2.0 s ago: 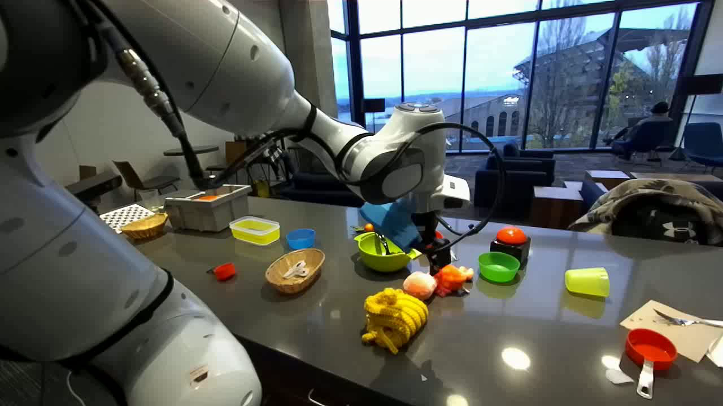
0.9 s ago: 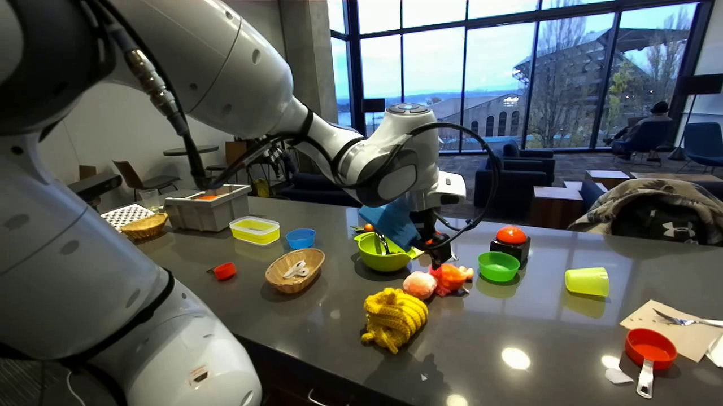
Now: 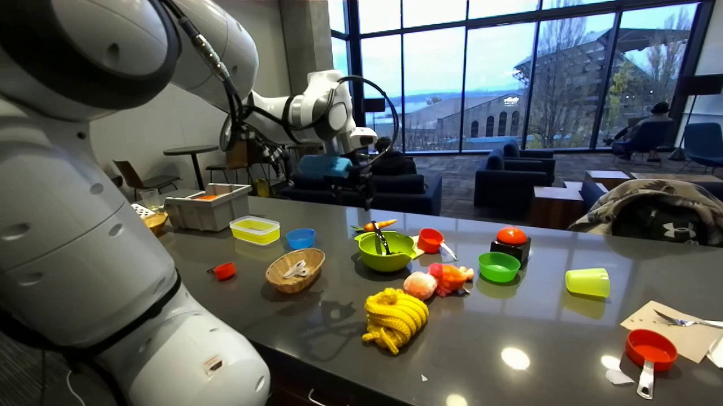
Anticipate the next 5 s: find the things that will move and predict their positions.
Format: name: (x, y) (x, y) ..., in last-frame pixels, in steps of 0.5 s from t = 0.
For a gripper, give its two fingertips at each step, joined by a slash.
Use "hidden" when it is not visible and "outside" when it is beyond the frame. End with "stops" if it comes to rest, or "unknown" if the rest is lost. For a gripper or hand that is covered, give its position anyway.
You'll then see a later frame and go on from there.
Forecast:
gripper: (368, 210)/(343, 205) (367, 209)/(342, 205) (356, 208)/(330, 206) (357, 202)/(331, 203) (360, 203)/(334, 205) (358, 220)/(332, 221) (353, 220)/(328, 222) (362, 212)/(338, 215) (373, 206)/(350, 210) (380, 213)/(358, 216) (384, 217)/(362, 220)

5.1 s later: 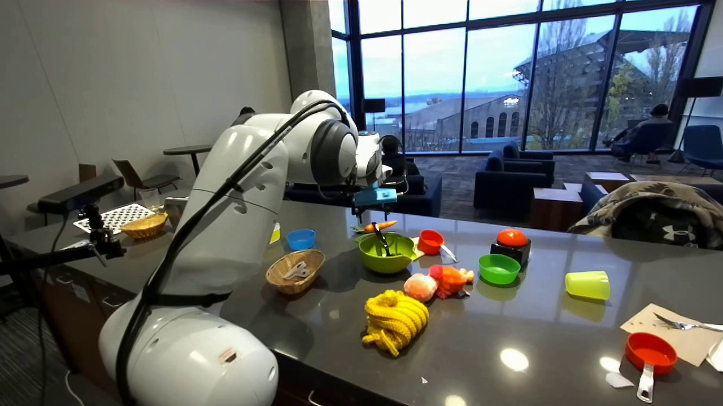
metal spoon: (382, 241) (382, 241) (382, 241) (382, 241) (382, 241) (382, 241) (382, 241) (382, 241) (378, 241) (376, 240) (367, 231)
gripper: (385, 218)/(363, 220) (384, 221)/(369, 223) (382, 222)/(364, 224) (375, 222)/(359, 224) (367, 226)/(363, 226) (372, 221)/(357, 223) (382, 219)/(359, 221) (381, 225)/(360, 227) (374, 228)/(367, 229) (372, 227)/(371, 227) (365, 212)/(364, 212)

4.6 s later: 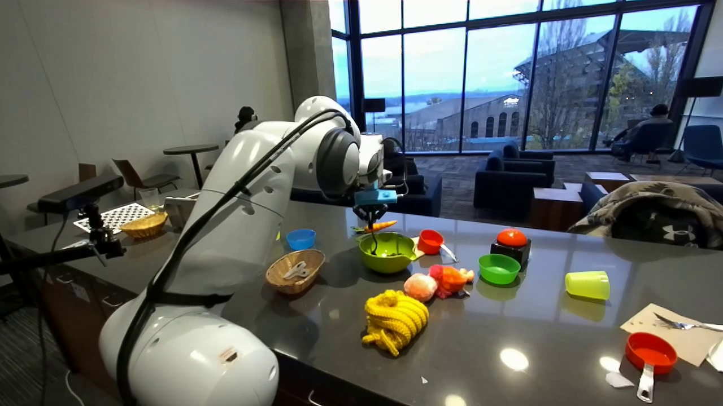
metal spoon: (375, 240) (365, 229) (371, 223) (372, 218) (361, 218) (366, 233) (367, 250) (361, 261) (354, 250) (326, 217) (324, 203)
gripper: (372, 226)/(371, 226) (363, 207)/(362, 207) (368, 195)/(367, 195) (383, 181)/(382, 181) (367, 179)/(366, 178) (385, 194)/(384, 193) (391, 218)/(390, 218) (381, 221)/(380, 221) (366, 221)/(365, 221) (336, 185)/(335, 185) (334, 173)/(333, 173)

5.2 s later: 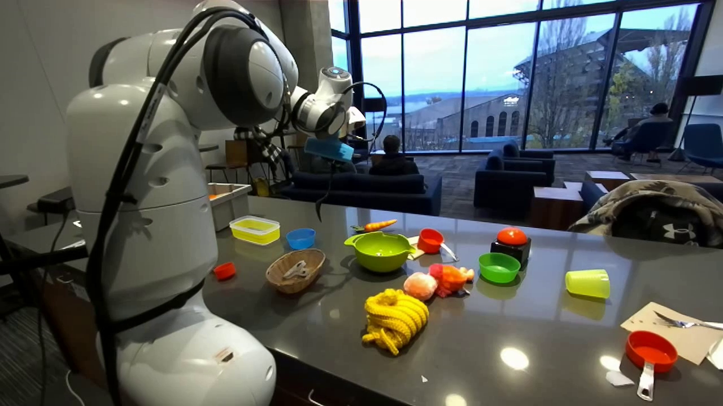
metal spoon: (324, 198) (323, 193) (323, 193) (318, 190) (325, 176) (357, 157) (389, 148) (394, 172) (397, 176) (391, 182) (383, 189)
gripper: (336, 169)/(335, 169) (337, 162)/(336, 162) (337, 162)/(336, 162) (333, 160)/(332, 160) (339, 142)/(338, 142) (367, 118)/(366, 118) (392, 103)/(391, 103) (394, 128)/(393, 128) (400, 135)/(399, 135) (395, 135)/(394, 135) (393, 150)/(392, 150)

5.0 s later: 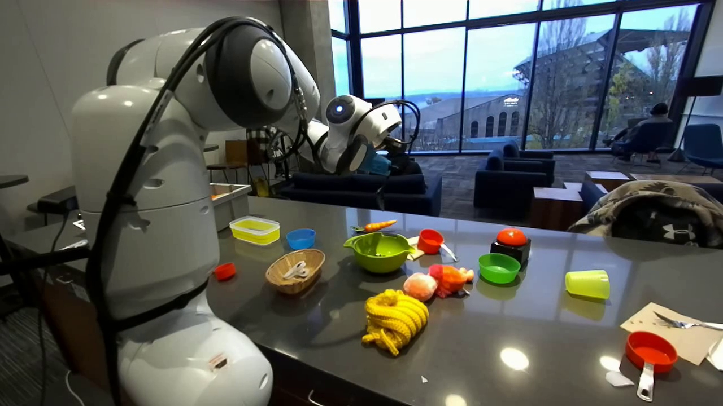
metal spoon: (383, 189) (379, 197) (375, 202) (375, 208) (379, 215) (382, 221) (383, 226) (384, 230) stops
gripper: (393, 150)/(392, 150) (391, 158)/(390, 158) (387, 164)/(386, 164) (386, 170)/(385, 170) (392, 175)/(391, 175) (398, 183)/(397, 182) (397, 188)/(396, 188) (402, 193)/(401, 193) (397, 194)/(395, 194) (382, 190)/(381, 189) (393, 195)/(392, 194)

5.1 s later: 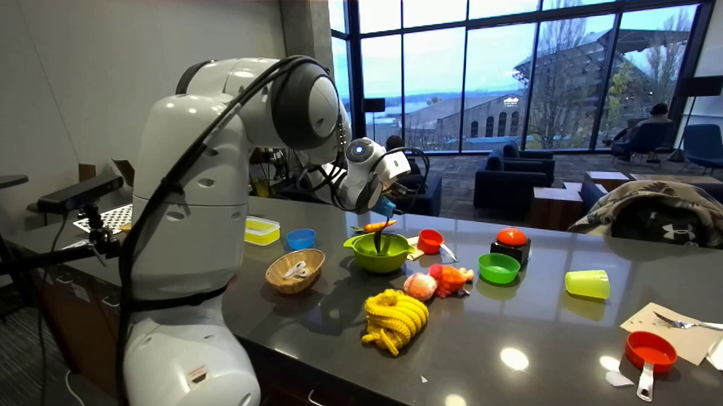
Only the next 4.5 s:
metal spoon: (381, 235) (382, 238) (376, 238) (369, 236) (373, 234) (378, 232) (383, 226) (392, 214) (390, 208) (383, 206)
gripper: (395, 196)/(394, 195) (397, 201)/(396, 201) (391, 203)/(391, 203) (378, 201)/(377, 201) (380, 201)/(379, 200) (389, 197)/(388, 197) (397, 188)/(396, 187) (407, 177)/(406, 176) (412, 164)/(411, 164) (391, 155)/(390, 155)

